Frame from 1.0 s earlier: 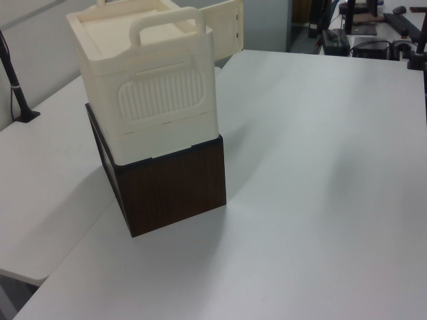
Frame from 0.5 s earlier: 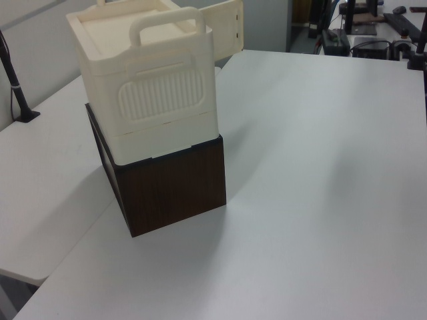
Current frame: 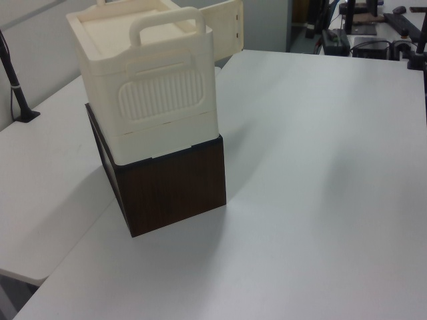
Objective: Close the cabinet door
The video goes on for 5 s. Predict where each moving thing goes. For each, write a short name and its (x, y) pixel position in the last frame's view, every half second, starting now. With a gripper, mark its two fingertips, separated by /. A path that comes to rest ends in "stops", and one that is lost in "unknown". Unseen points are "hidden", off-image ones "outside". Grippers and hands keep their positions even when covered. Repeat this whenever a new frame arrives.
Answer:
cream plastic cabinet door: (211, 35) (211, 35) (211, 35) (211, 35) (211, 35) (212, 35) (217, 38) (214, 57) hidden hidden hidden
black robot gripper: (309, 37)/(310, 35) (278, 16)/(279, 14) (258, 1)/(259, 0) outside (225, 3)/(227, 1) (225, 4)/(227, 2) (230, 7)/(232, 5) (234, 35)/(235, 32) (216, 58)/(217, 55) (224, 70)/(224, 67) (265, 62)/(265, 58)

